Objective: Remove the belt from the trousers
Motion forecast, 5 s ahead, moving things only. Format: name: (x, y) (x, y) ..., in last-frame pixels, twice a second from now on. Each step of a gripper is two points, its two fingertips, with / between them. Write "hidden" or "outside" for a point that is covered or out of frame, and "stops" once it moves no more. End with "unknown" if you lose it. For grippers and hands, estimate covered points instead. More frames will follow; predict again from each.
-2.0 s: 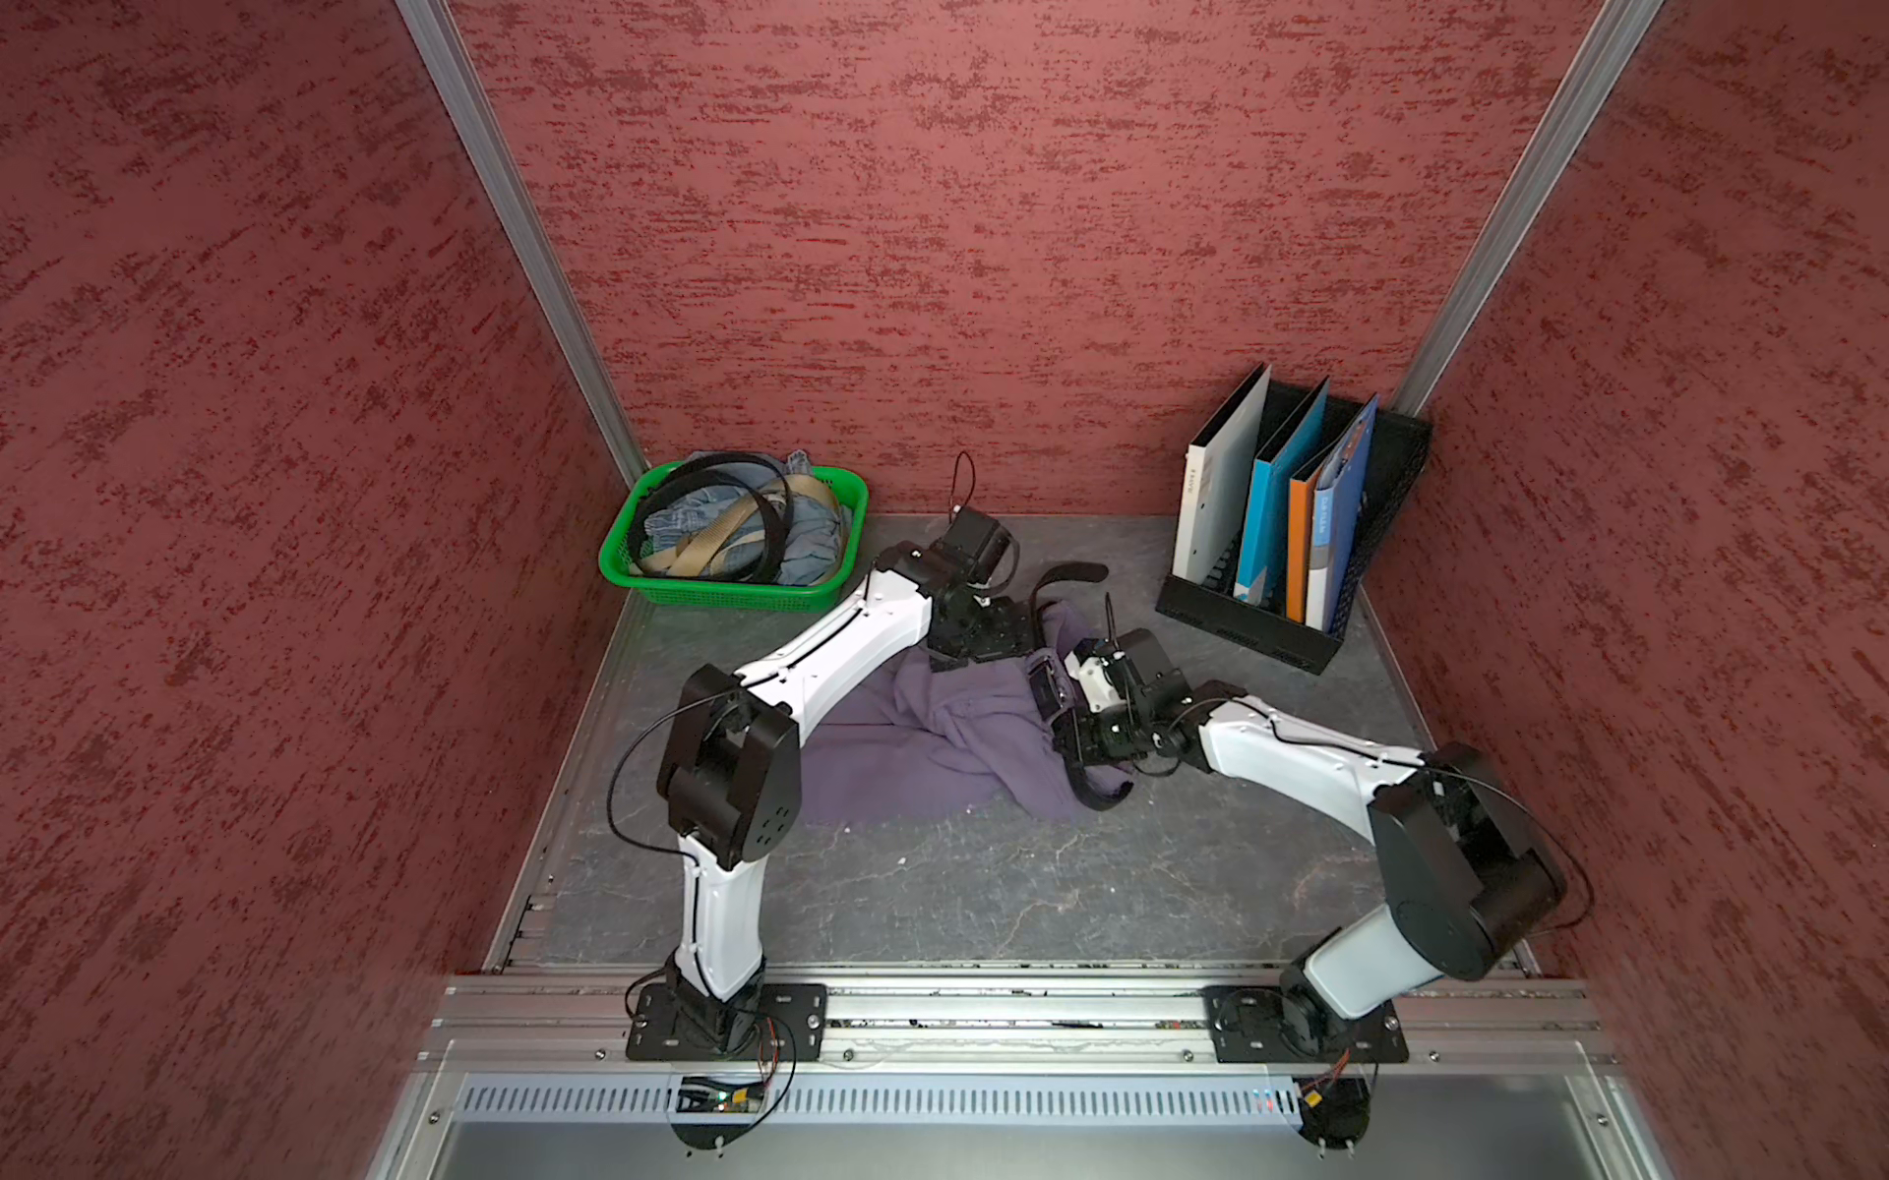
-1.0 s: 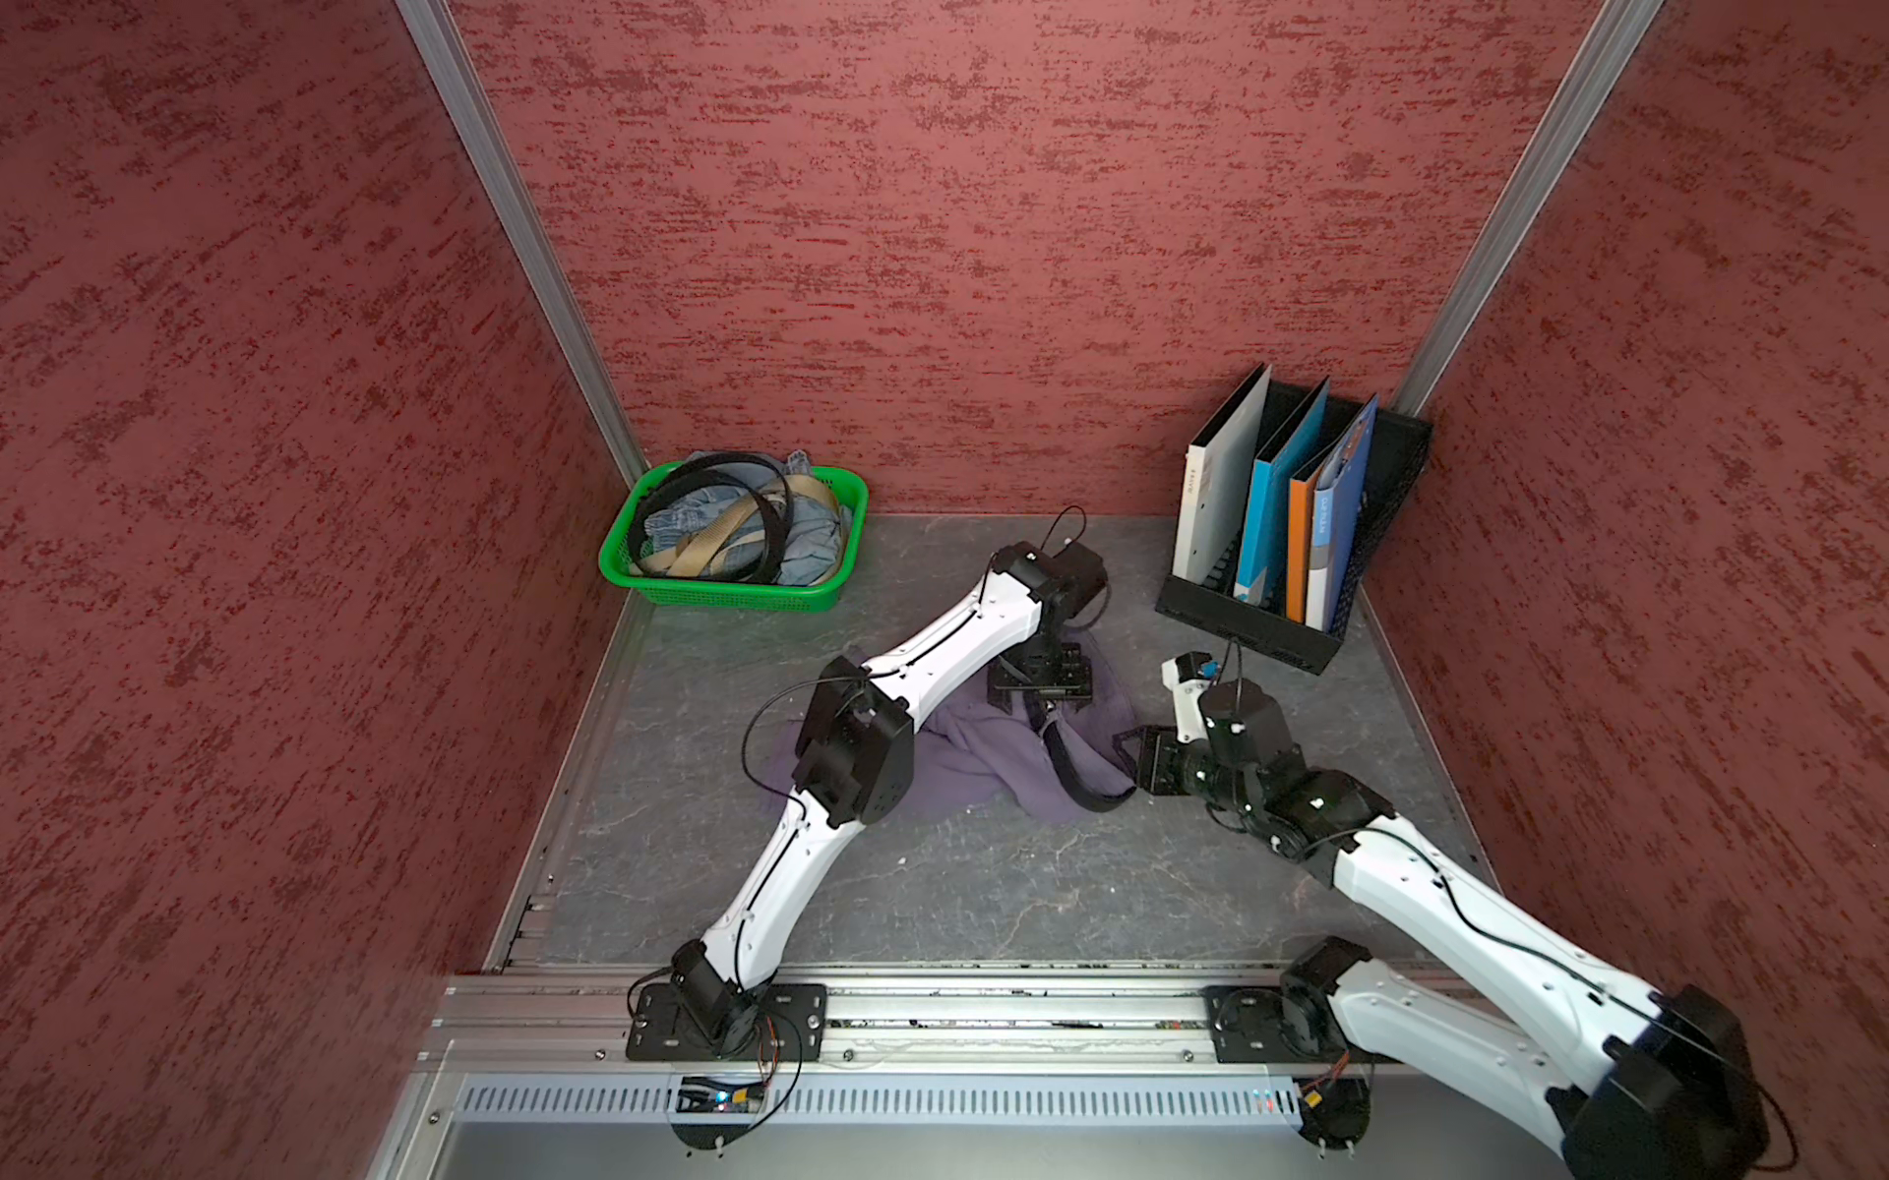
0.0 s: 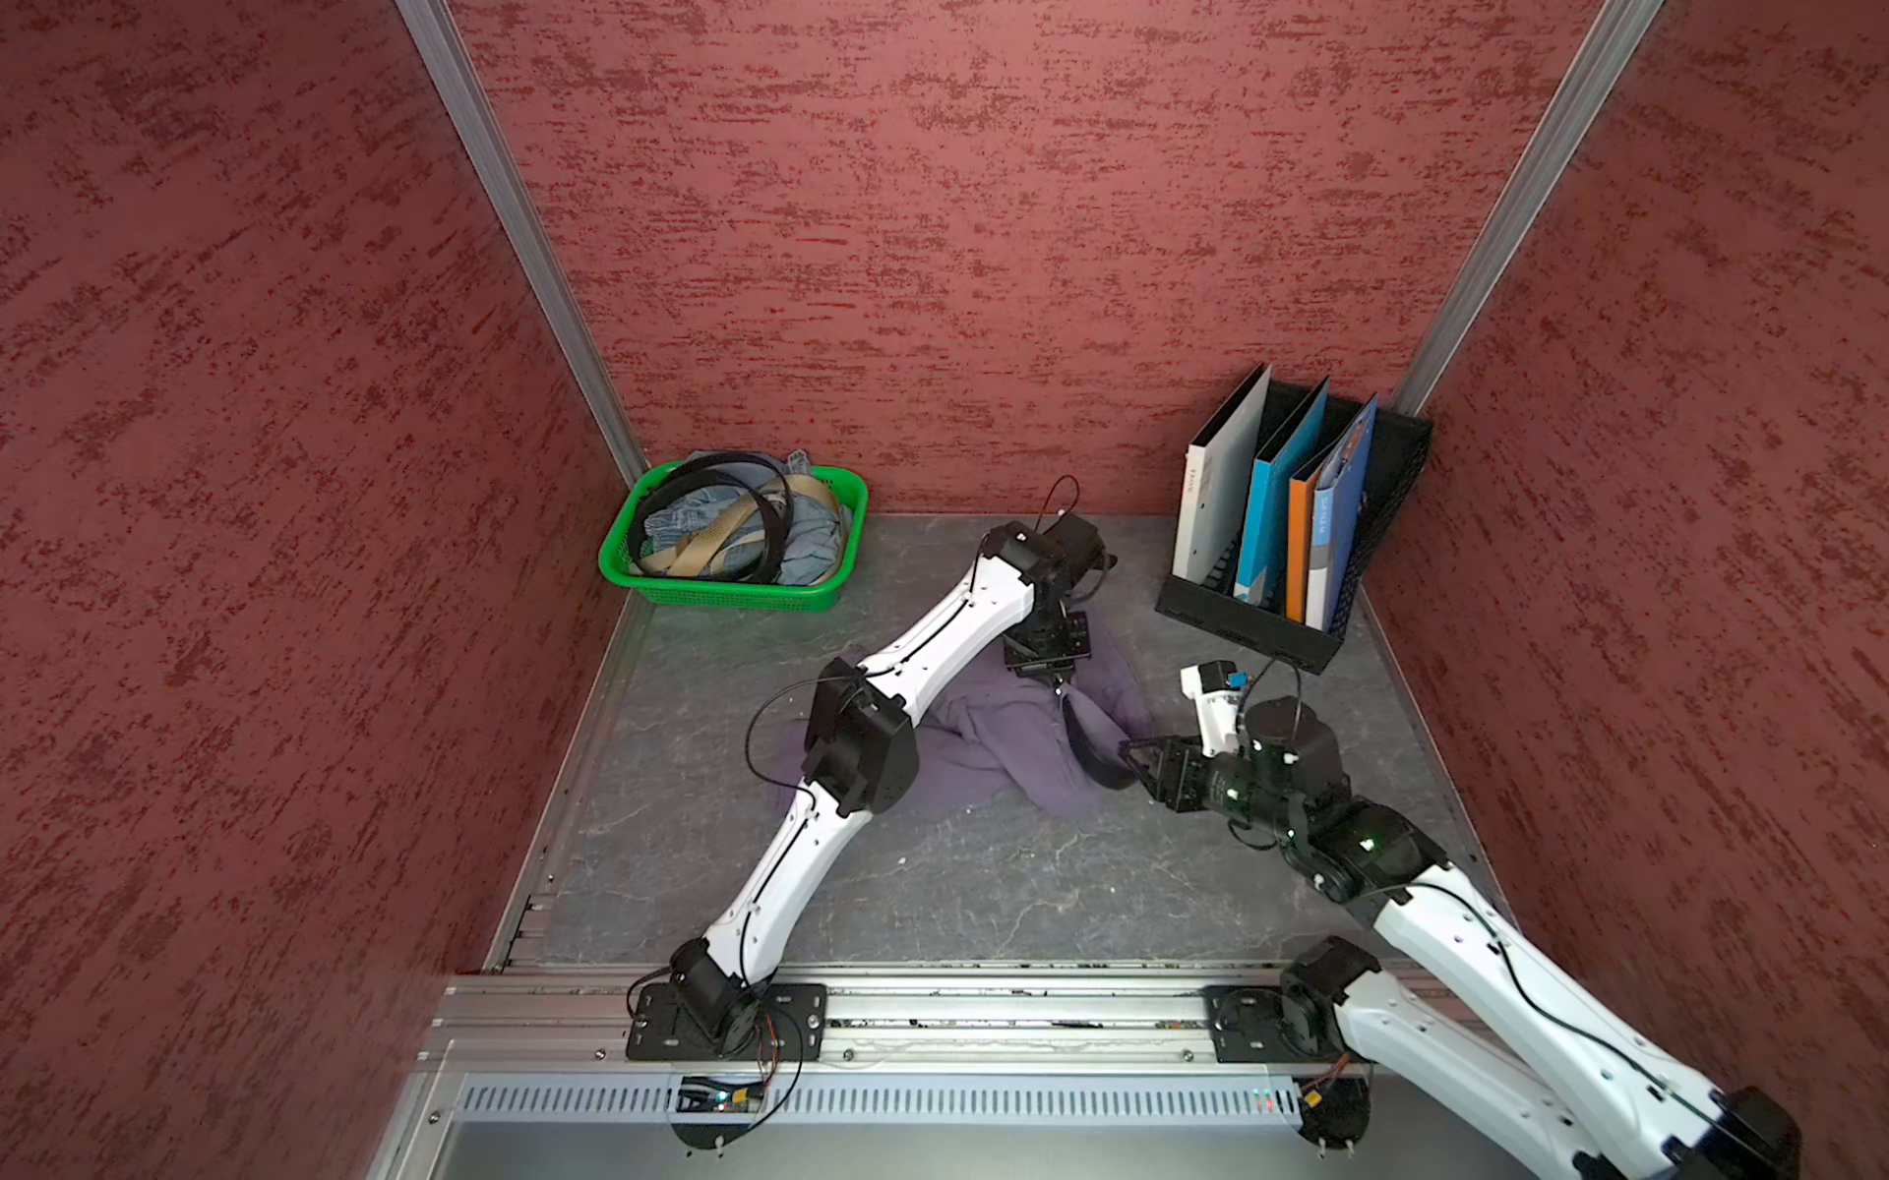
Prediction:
purple trousers: (974, 735) (1048, 546) (1027, 481) (1002, 526) (1012, 581) (1016, 623) (1010, 599) (973, 550) (977, 623) (964, 659) (961, 648)
black leather belt: (1092, 708) (1116, 348) (994, 292) (904, 486) (951, 598) (964, 554) (943, 429) (881, 333) (913, 503) (930, 592) (944, 645)
robot's left gripper: (1056, 680)/(1066, 679) (1096, 416)/(1107, 411) (951, 398)/(963, 392) (882, 571)/(894, 566) (900, 639)/(912, 635) (926, 613)/(937, 609) (942, 574)/(953, 569) (833, 398)/(839, 389) (883, 520)/(891, 512) (856, 629)/(868, 625) (877, 660)/(889, 657)
robot's right gripper: (1120, 749)/(1140, 748) (973, 785)/(977, 784) (946, 661)/(953, 664) (959, 456)/(971, 456) (969, 664)/(975, 664) (1072, 794)/(1079, 794) (1136, 1034)/(1143, 1029) (1133, 1088)/(1140, 1081) (1045, 756)/(1051, 756) (1023, 775)/(1028, 777) (1034, 673)/(1043, 674)

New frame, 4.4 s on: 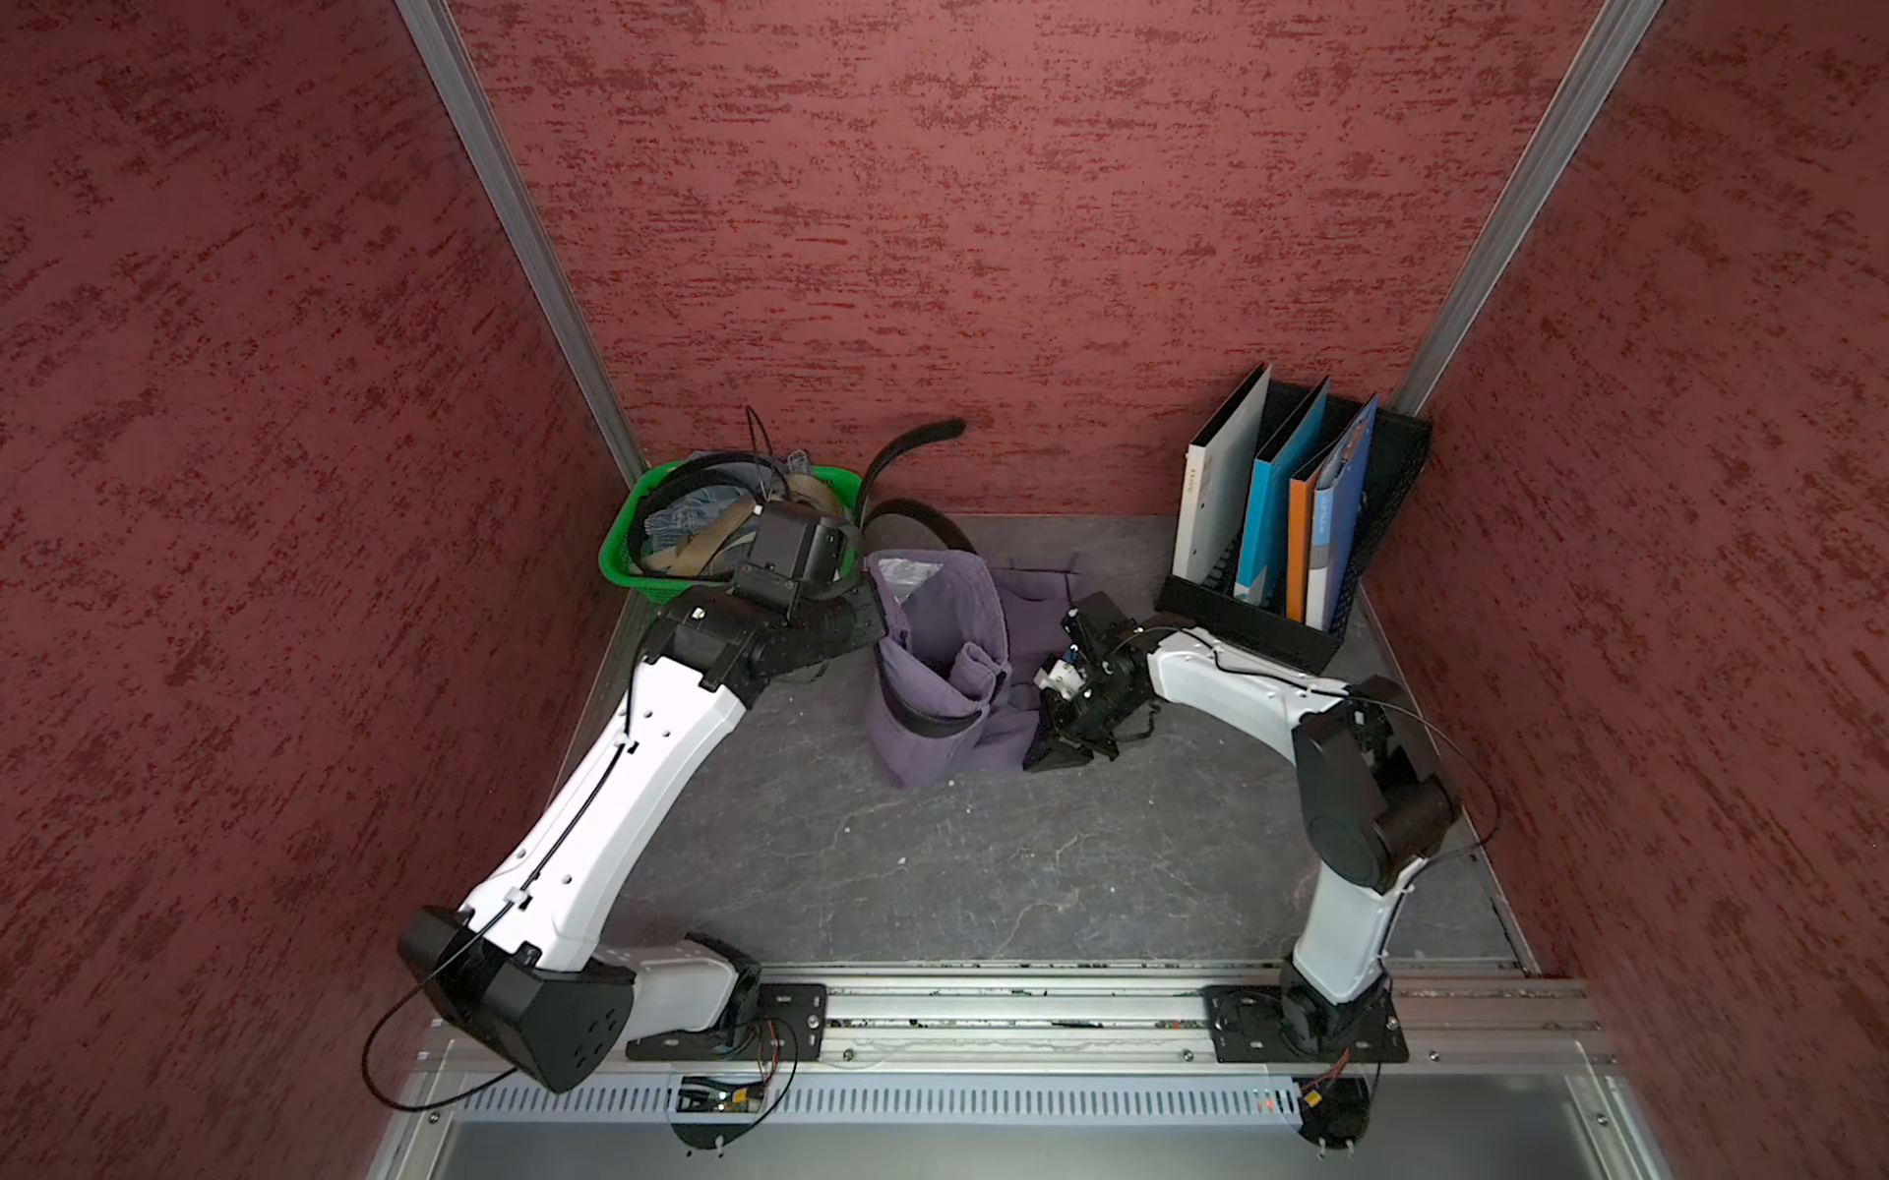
purple trousers: (965, 661) (961, 650) (968, 646) (956, 649) (950, 634) (995, 627) (1044, 625) stops
black leather belt: (927, 581) (941, 635) (959, 699) (897, 726) (900, 702) (969, 670) (1034, 668) stops
robot's left gripper: (864, 614)/(876, 610) (870, 645)/(882, 642) (894, 729)/(905, 727) (813, 755)/(825, 751) (845, 749)/(855, 745) (916, 718)/(926, 714) (974, 722)/(989, 714) (969, 701)/(997, 683) (948, 713)/(972, 697) (938, 754)/(967, 741) (956, 735)/(985, 722)
robot's right gripper: (1026, 767)/(1031, 769) (1023, 703)/(1030, 705) (1070, 595)/(1079, 597) (1024, 657)/(1030, 657) (947, 675)/(950, 676) (984, 640)/(989, 640) (1093, 671)/(1116, 670) (1033, 672)/(1051, 670) (1014, 725)/(1030, 722) (1033, 748)/(1049, 744) (1036, 754)/(1045, 752)

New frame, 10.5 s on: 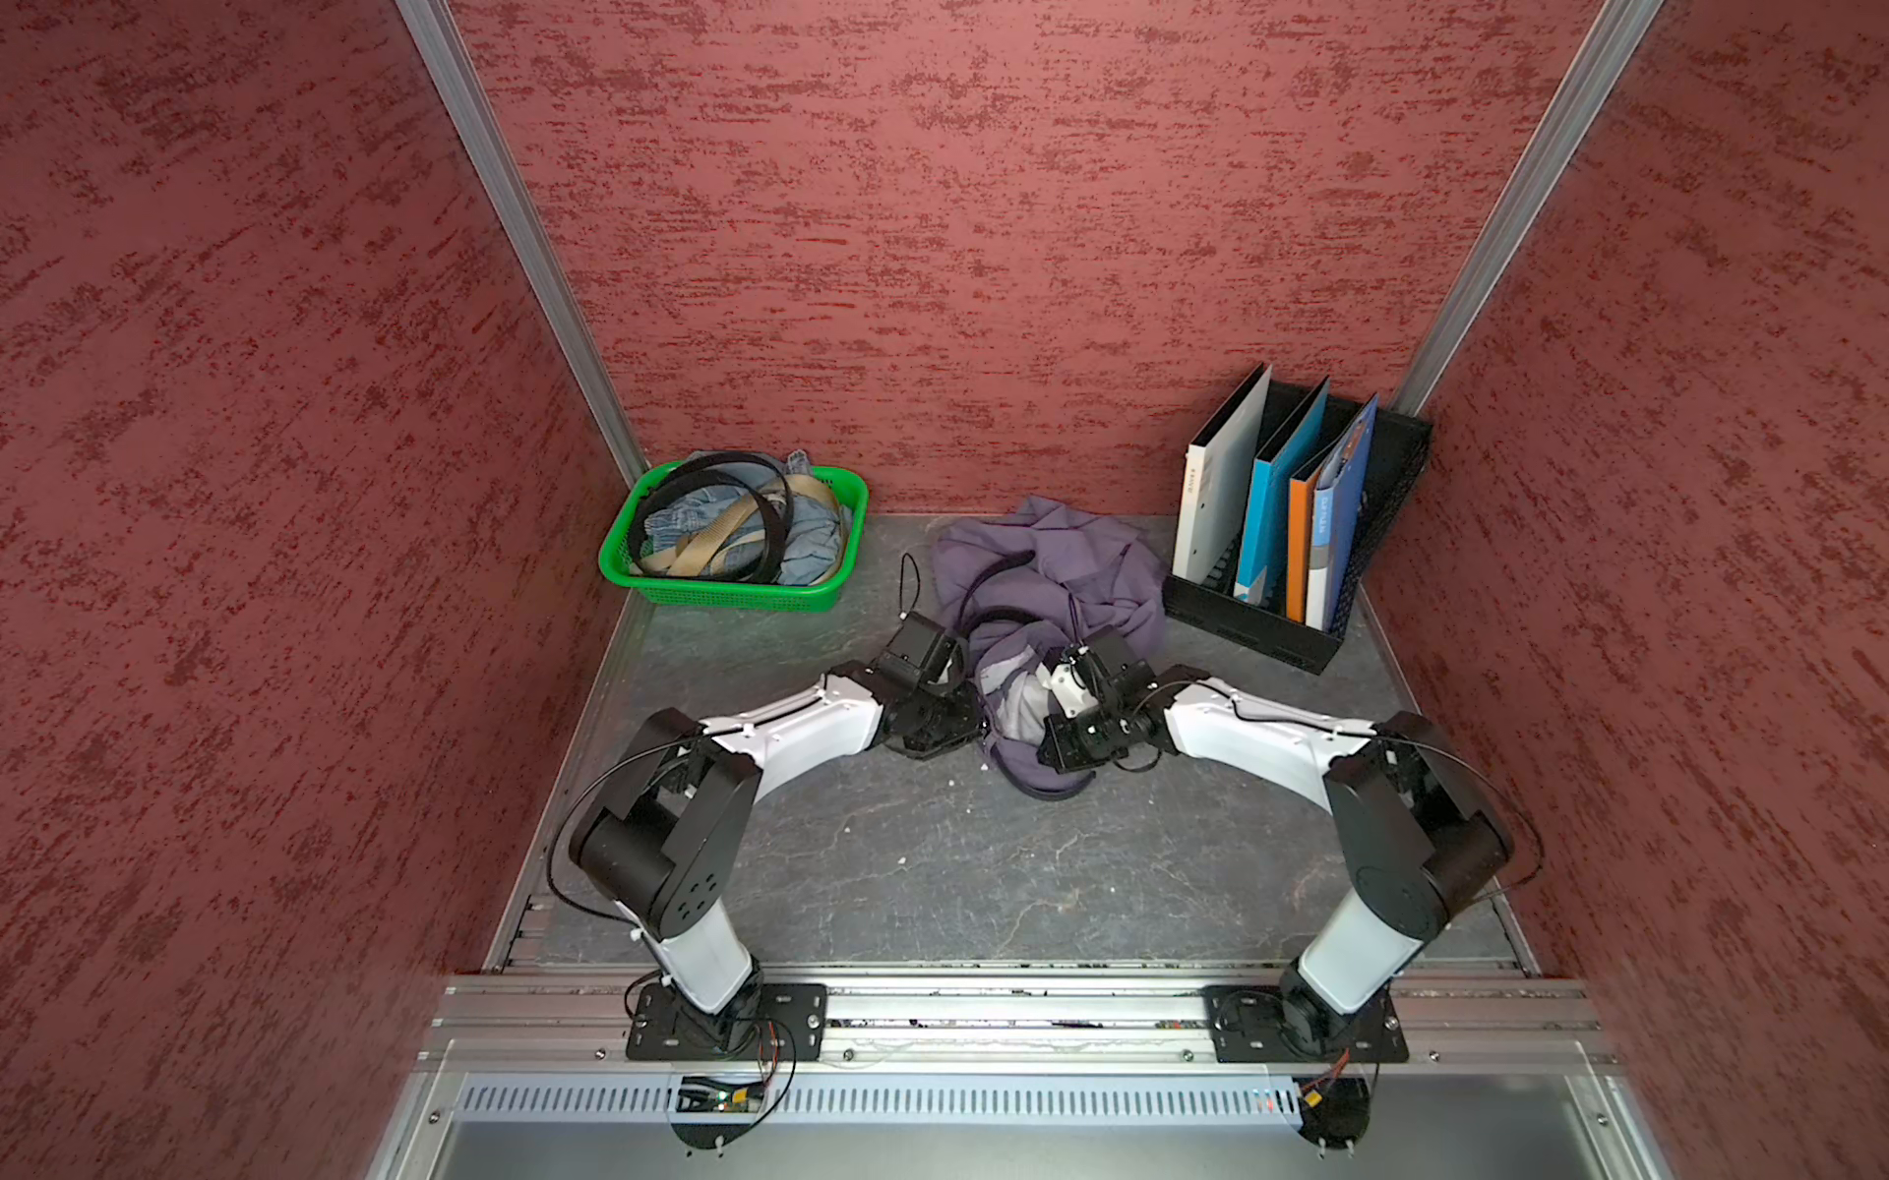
robot's left gripper: (979, 733)/(980, 733) (967, 736)/(979, 730) (955, 713)/(982, 702) (962, 706)/(982, 699) (955, 717)/(977, 709) (959, 718)/(982, 710) (974, 725)/(982, 722) (965, 728)/(975, 724) (959, 724)/(969, 720) (962, 691)/(974, 686) (959, 684)/(970, 680)
robot's right gripper: (1041, 757)/(1048, 755) (1041, 756)/(1048, 755) (1032, 744)/(1046, 740) (1017, 753)/(1031, 745) (1019, 770)/(1033, 763) (1007, 779)/(1021, 771) (1005, 786)/(1022, 777) (980, 758)/(994, 751) (979, 758)/(992, 751) (1007, 791)/(1020, 784) (1008, 778)/(1010, 776)

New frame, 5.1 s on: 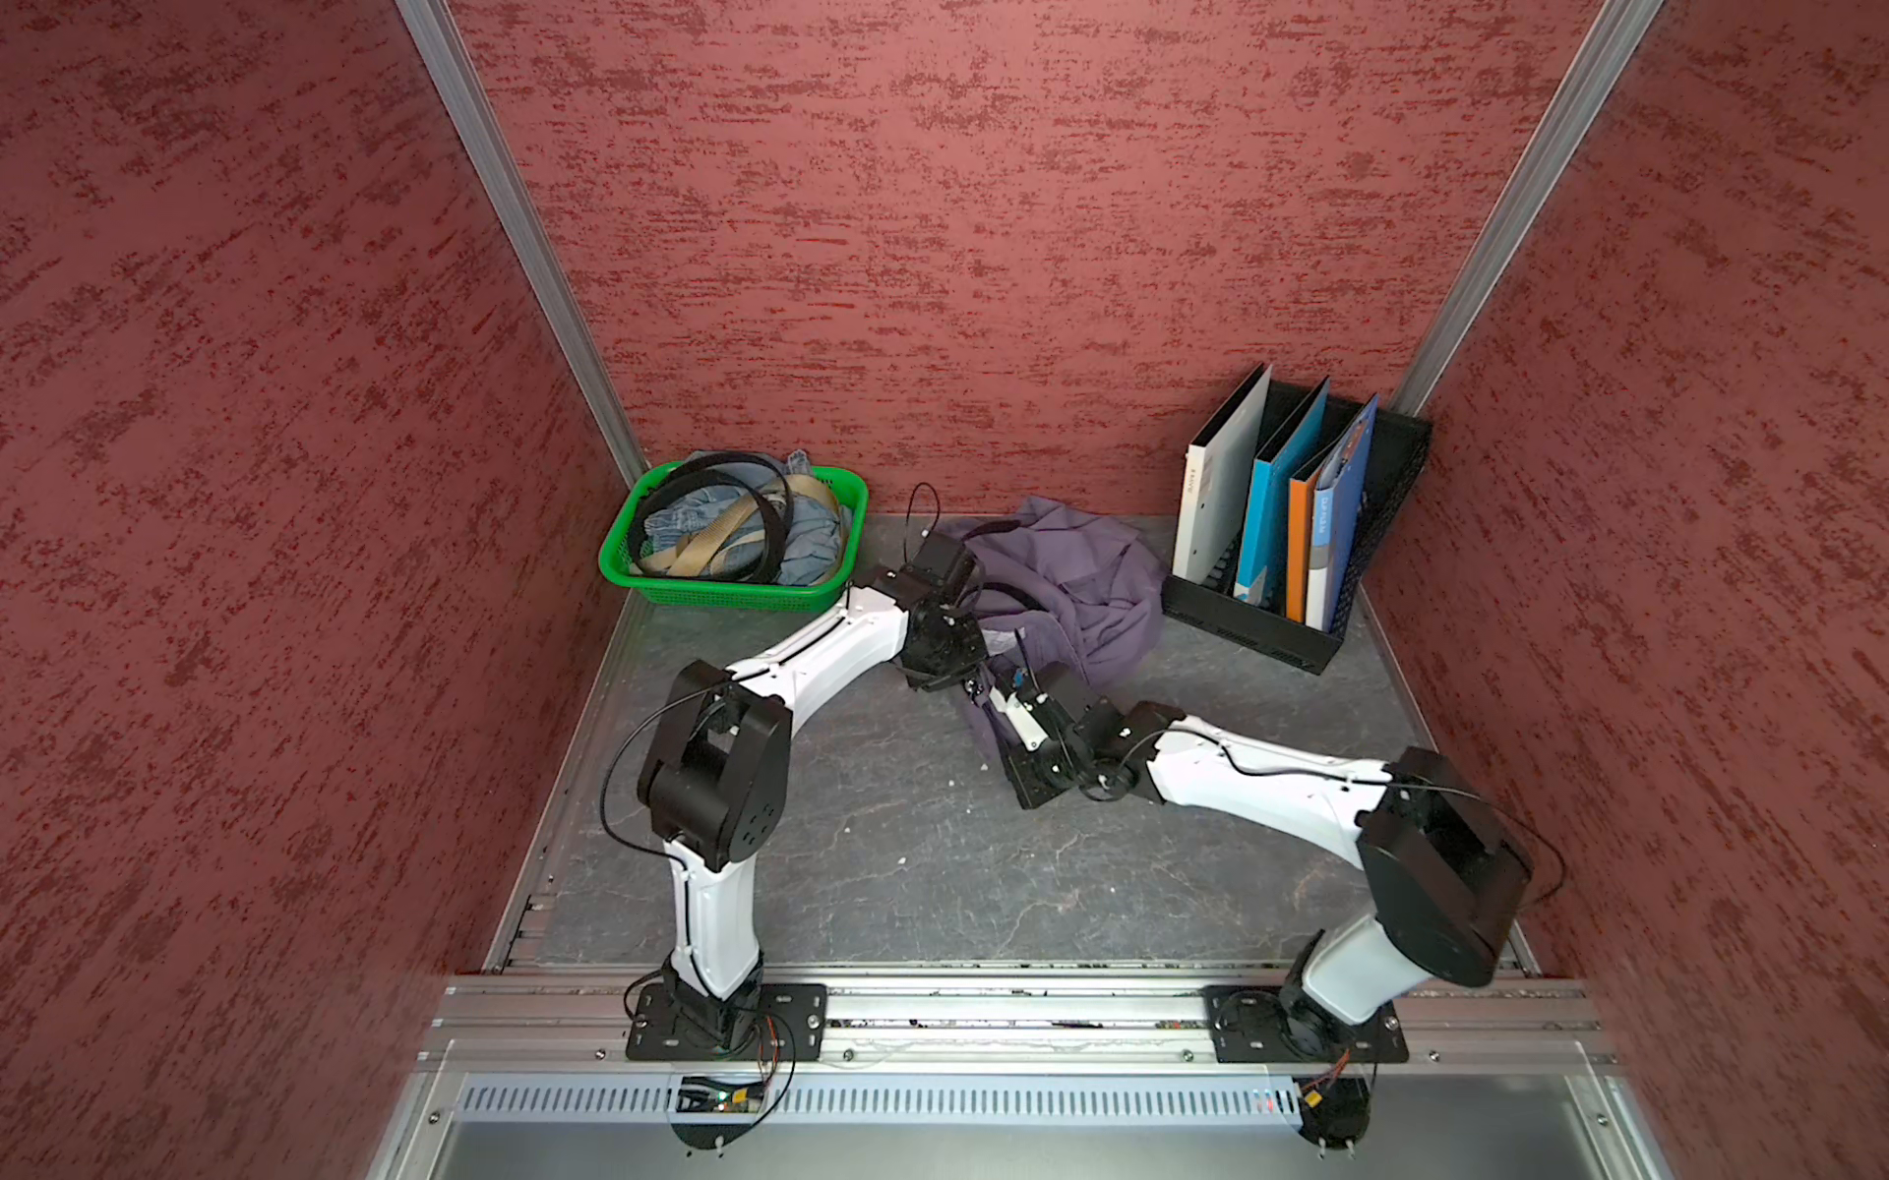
black leather belt: (1018, 664) (1018, 678) (1032, 720) (1055, 743) (1064, 738) (1081, 751) (1068, 788) (1063, 802) (1063, 802) (1028, 755) (926, 612)
robot's left gripper: (962, 676)/(974, 671) (933, 615)/(944, 611) (950, 630)/(961, 626) (967, 654)/(978, 650) (968, 653)/(979, 649) (958, 618)/(969, 613) (967, 638)/(977, 634) (966, 678)/(977, 674) (964, 677)/(975, 673) (956, 676)/(967, 672) (696, 575)/(706, 564)
robot's right gripper: (1011, 773)/(1013, 772) (1062, 817)/(1065, 817) (1048, 793)/(1079, 782) (990, 752)/(1016, 741) (1002, 743)/(1003, 742) (1087, 821)/(1089, 820) (1100, 795)/(1153, 782) (1009, 671)/(1049, 662) (990, 662)/(1027, 652) (972, 647)/(974, 646) (996, 531)/(998, 531)

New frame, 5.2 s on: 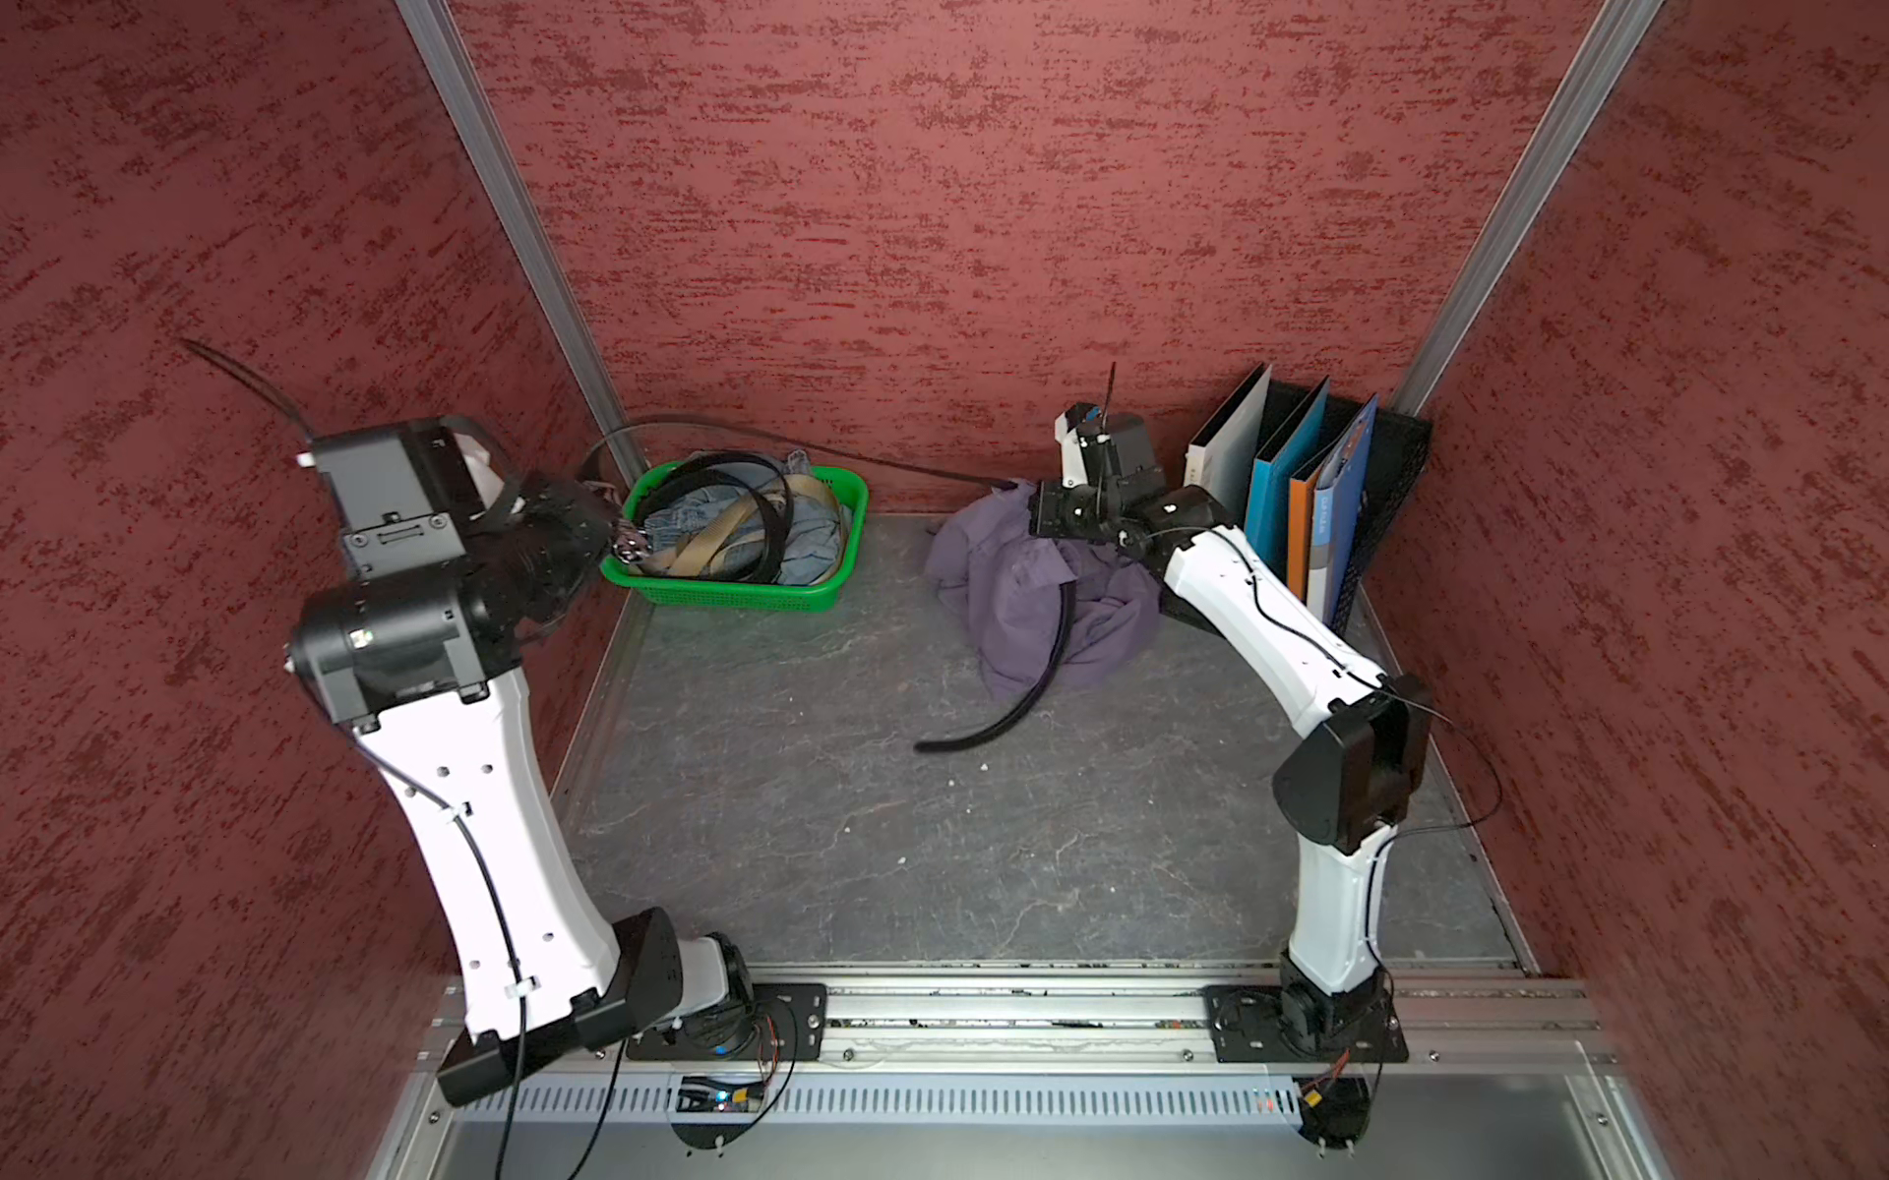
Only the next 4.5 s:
black leather belt: (886, 555) (546, 416) (393, 503) (570, 560) (930, 587) (1004, 695) (986, 751) (974, 743) (974, 735) (974, 727)
robot's left gripper: (599, 522)/(608, 508) (222, 452)/(215, 431) outside (604, 315)/(601, 299) (968, 381)/(970, 369) (1003, 569)/(1012, 562) (966, 668)/(977, 663) (915, 635)/(925, 631) (889, 596)/(939, 571) (745, 521)/(807, 474)
robot's right gripper: (1042, 500)/(1045, 500) (1104, 520)/(1107, 521) (1157, 654)/(1159, 655) (1046, 533)/(1087, 543) (1090, 590)/(1142, 596) (1120, 622)/(1170, 624) (1120, 658)/(1172, 659) (1069, 690)/(1117, 682) (973, 909)/(1003, 879) (906, 884)/(936, 864)

